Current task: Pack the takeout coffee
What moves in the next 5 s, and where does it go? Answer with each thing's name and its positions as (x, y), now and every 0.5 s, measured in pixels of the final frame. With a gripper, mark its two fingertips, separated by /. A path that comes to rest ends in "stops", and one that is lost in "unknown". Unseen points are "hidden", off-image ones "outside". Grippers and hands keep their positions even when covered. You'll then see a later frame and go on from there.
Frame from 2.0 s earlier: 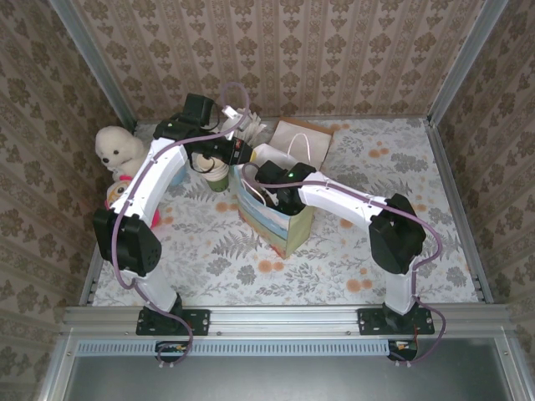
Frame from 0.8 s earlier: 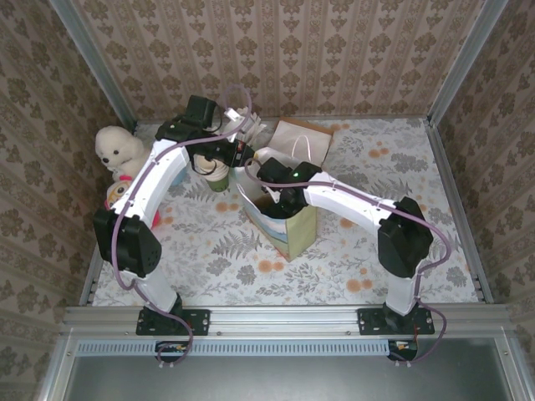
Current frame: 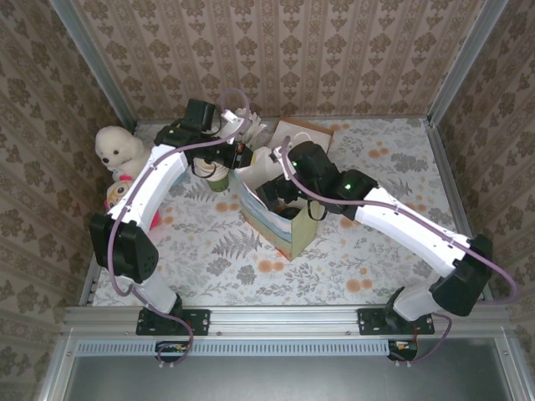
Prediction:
landscape-print paper bag: (277, 205) (277, 203) (276, 202) (275, 201) (275, 201) (277, 202) (282, 200) (287, 199) (291, 201) (295, 202) (298, 204)
coffee cup with black lid: (289, 217) (289, 216) (289, 215) (289, 214) hidden hidden hidden hidden hidden hidden (309, 207)
robot's left gripper: (254, 160)/(254, 160) (250, 160)/(250, 160) (249, 161)/(249, 161) (246, 159)/(246, 159) (244, 162)/(244, 162) (248, 170)/(248, 170) (250, 168)/(260, 167) (236, 168)/(260, 165) (197, 170)/(224, 160) (208, 167)/(234, 162) (226, 133)/(247, 141)
robot's right gripper: (262, 188)/(290, 171) (283, 171)/(315, 159) (316, 192)/(344, 195) (304, 197)/(324, 207) (308, 195)/(314, 197) (320, 187)/(321, 187) (324, 180)/(324, 180) (331, 177)/(331, 177) (355, 165)/(355, 165) (345, 178)/(345, 178) (330, 173)/(354, 179)

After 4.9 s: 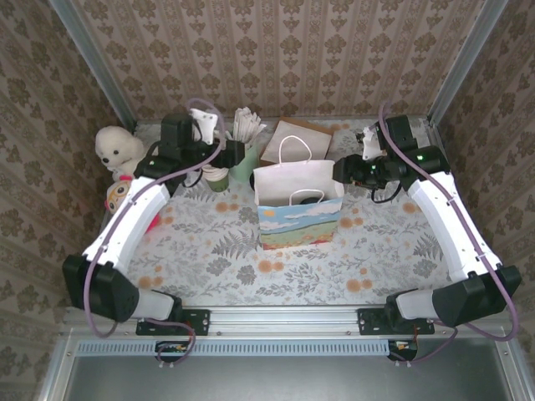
landscape-print paper bag: (298, 204) (298, 204) (298, 204) (298, 204) (298, 204) (298, 204) (287, 205) (272, 206) (260, 206) stops
white paper-wrapped straw: (246, 131) hidden (246, 136) (233, 117) (246, 146) (264, 179) (262, 192) (255, 201) (251, 208) (258, 205) (264, 203)
robot's left gripper: (219, 142)/(242, 147) (254, 115)/(268, 133) (264, 119)/(265, 121) (240, 91)/(240, 91) (242, 113)/(242, 113) (281, 156)/(281, 156) (289, 174)/(292, 180) (246, 166)/(269, 187) (183, 178)/(213, 172) (168, 180)/(196, 166) (168, 189)/(193, 171)
robot's right gripper: (335, 176)/(349, 179) (340, 169)/(369, 174) (345, 173)/(375, 176) (345, 159)/(375, 160) (348, 164)/(375, 169) (339, 170)/(366, 176) (326, 181)/(350, 188) (305, 194)/(327, 199) (273, 193)/(297, 197) (320, 158)/(347, 166) (305, 160)/(326, 161)

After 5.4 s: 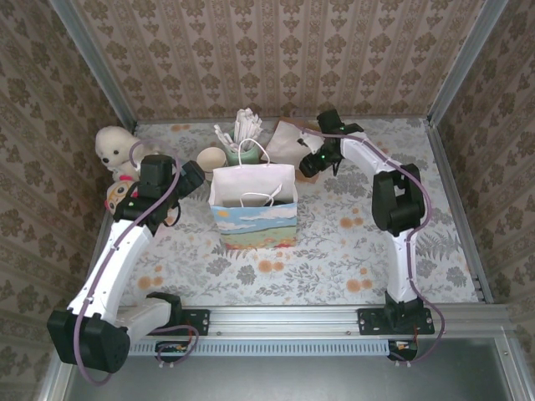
white paper napkin: (298, 146) (296, 147) (295, 147) (294, 147) (294, 144) (298, 143) (299, 147) (285, 147) (280, 148) (288, 155) (275, 146)
robot's left gripper: (169, 190)/(194, 171) (168, 191)/(193, 172) (169, 191)/(194, 173) (169, 191)/(194, 173) (167, 182)/(193, 165) (162, 155)/(192, 146) (240, 128)/(265, 151) (272, 108)/(289, 143) (259, 123)/(265, 145) (252, 127)/(253, 129) (262, 122)/(262, 123)
robot's right gripper: (304, 172)/(315, 165) (304, 175)/(307, 171) (304, 168)/(305, 167) (304, 167)/(304, 167) (306, 152)/(306, 152) (309, 132)/(309, 132) (307, 120)/(308, 120) (289, 126)/(289, 126) (293, 130)/(293, 129) (294, 133)/(294, 132) (262, 137)/(262, 137)

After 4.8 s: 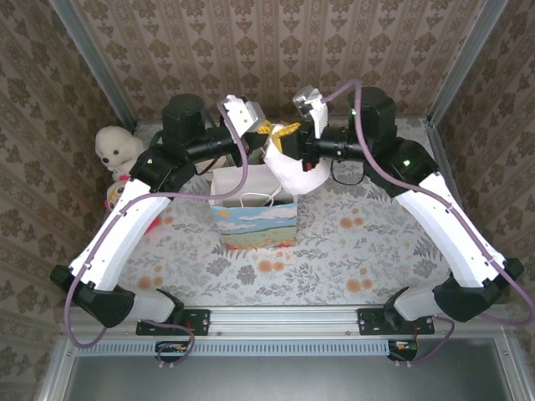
white paper napkin: (293, 163) (248, 119) (242, 153) (241, 157) (246, 170) (248, 176) (246, 175) (243, 174) (227, 177) (223, 183) (226, 187)
robot's left gripper: (271, 128)/(271, 128) (250, 129)/(250, 129) (225, 147)/(225, 147) (221, 154)/(225, 157) (189, 156)/(218, 187) (191, 147)/(222, 171) (198, 145)/(228, 162) (196, 141)/(227, 156) (171, 156)/(206, 161) (175, 165)/(208, 168) (166, 182)/(200, 179)
robot's right gripper: (275, 137)/(275, 137) (254, 133)/(254, 133) (234, 151)/(234, 150) (234, 157)/(235, 157) (249, 160)/(249, 160) (249, 159)/(249, 159) (230, 141)/(230, 141) (225, 141)/(225, 141) (215, 161)/(215, 161) (226, 169)/(226, 169) (231, 186)/(232, 186)

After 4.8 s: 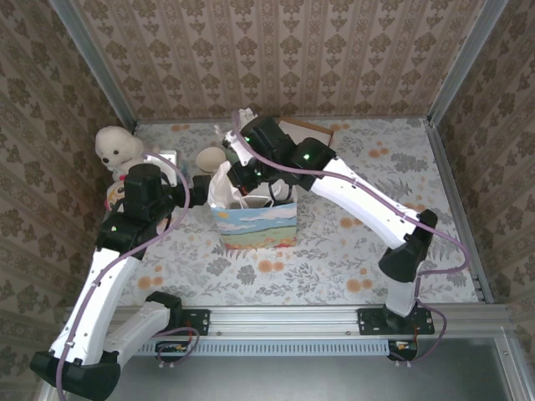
landscape-print paper bag: (255, 206) (255, 206) (255, 206) (255, 206) (255, 206) (257, 206) (269, 201) (279, 195) stops
coffee cup with black lid: (275, 211) (275, 211) (275, 211) (275, 211) (275, 211) (277, 211) (285, 205) (295, 200) stops
white paper-wrapped straw: (269, 200) (269, 200) (269, 200) (269, 200) (269, 200) (271, 200) (279, 194) (290, 189) (294, 189) stops
white paper napkin: (226, 187) (227, 188) (228, 189) (233, 190) (240, 192) (242, 192) (251, 184) (262, 179) stops
robot's left gripper: (172, 176)/(205, 177) (163, 182)/(195, 175) (151, 198)/(181, 183) (156, 220)/(179, 199) (175, 236)/(195, 214) (188, 246)/(209, 226) (205, 236)/(229, 220) (216, 221)/(238, 205) (187, 211)/(209, 192) (144, 208)/(173, 198) (161, 191)/(190, 190)
robot's right gripper: (232, 177)/(232, 177) (242, 197)/(242, 196) (241, 199)/(243, 189) (237, 179)/(255, 147) (314, 167)/(342, 173) (306, 192)/(325, 211) (299, 189)/(315, 208) (320, 182)/(335, 204) (367, 173)/(391, 191) (371, 198)/(399, 206) (358, 180)/(386, 182)

